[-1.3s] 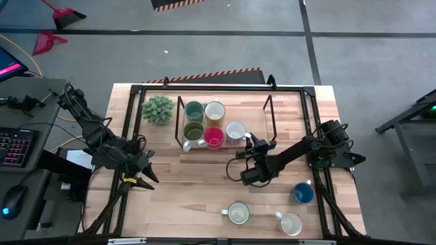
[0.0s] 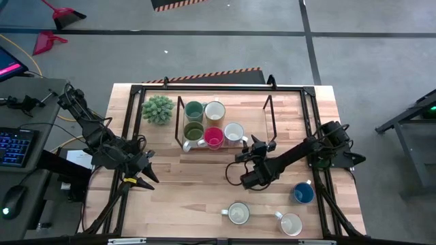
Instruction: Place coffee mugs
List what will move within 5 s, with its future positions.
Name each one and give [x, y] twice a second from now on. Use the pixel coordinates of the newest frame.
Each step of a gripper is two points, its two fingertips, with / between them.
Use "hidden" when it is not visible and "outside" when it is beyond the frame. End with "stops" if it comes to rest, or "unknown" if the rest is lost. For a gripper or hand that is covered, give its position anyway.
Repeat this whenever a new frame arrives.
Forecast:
robot's left gripper: [158, 183]/[155, 189] [158, 183]/[155, 189] [159, 182]/[155, 188] [164, 175]/[161, 181] [184, 165]/[183, 171] [212, 172]/[211, 179] [227, 183]/[227, 191] [228, 181]/[228, 188] stops
robot's right gripper: [243, 138]/[250, 136] [243, 141]/[250, 138] [242, 145]/[250, 142] [247, 151]/[254, 146] [280, 143]/[282, 134] [305, 162]/[300, 153] [309, 173]/[303, 163] [308, 175]/[302, 166] [315, 173]/[308, 163] [317, 174]/[309, 165] [305, 173]/[299, 163]

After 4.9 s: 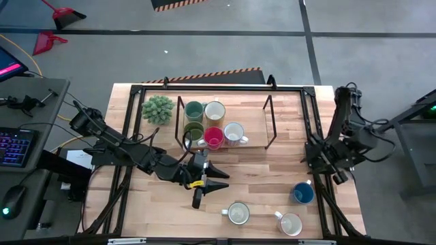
robot's left gripper: [230, 178]/[229, 185] [230, 178]/[229, 185] [230, 178]/[229, 185] [230, 179]/[229, 186] [231, 178]/[231, 186] [239, 179]/[239, 188] [244, 193]/[244, 202] [238, 201]/[239, 210] stops
robot's right gripper: [308, 174]/[301, 164] [291, 156]/[289, 149] [277, 138]/[277, 133] [276, 140]/[276, 137] [283, 154]/[283, 154] stops

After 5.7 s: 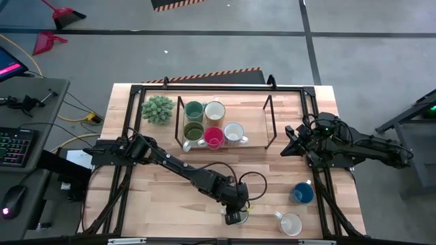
small white mug: [237, 213] [240, 204] [242, 194] [244, 186] [244, 178] [246, 173] [242, 178] stops
robot's left gripper: [238, 201]/[239, 208] [238, 204]/[238, 204] [242, 191]/[242, 191] [246, 167]/[246, 167] [243, 165]/[244, 165] [242, 164]/[243, 164] [238, 168]/[239, 169] [238, 170]/[238, 171] [238, 168]/[240, 170] [239, 166]/[243, 170] [245, 163]/[248, 167]

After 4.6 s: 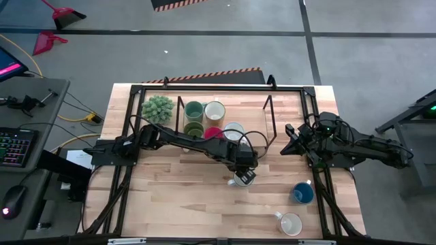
robot's left gripper: [239, 166]/[243, 170] [246, 162]/[249, 167] [212, 162]/[213, 168] [175, 164]/[173, 171] [160, 161]/[158, 167] [172, 177]/[169, 182] [178, 166]/[176, 172] [181, 160]/[179, 166] stops
robot's right gripper: [280, 154]/[280, 153] [280, 154]/[280, 153] [276, 146]/[276, 146] [275, 138]/[275, 137] [283, 128]/[283, 128] [288, 124]/[288, 124] [276, 122]/[276, 122] [282, 141]/[282, 141] [291, 170]/[291, 170] [303, 187]/[304, 187] [298, 199]/[299, 199]

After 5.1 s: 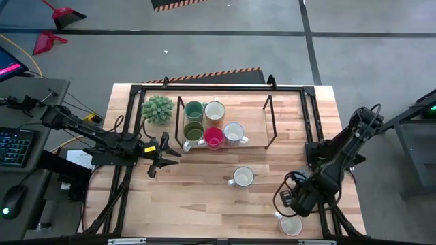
blue mug: hidden hidden hidden hidden hidden hidden hidden [252, 127] [246, 106] [242, 96] [241, 102]
robot's right gripper: [297, 199]/[299, 198] [294, 196]/[299, 195] [293, 197]/[298, 196] [289, 196]/[295, 196] [291, 195]/[295, 195] [287, 188]/[287, 188] [270, 175]/[270, 175] [252, 143]/[252, 143] [235, 103]/[235, 103] [234, 90]/[234, 90] [234, 102]/[234, 102]

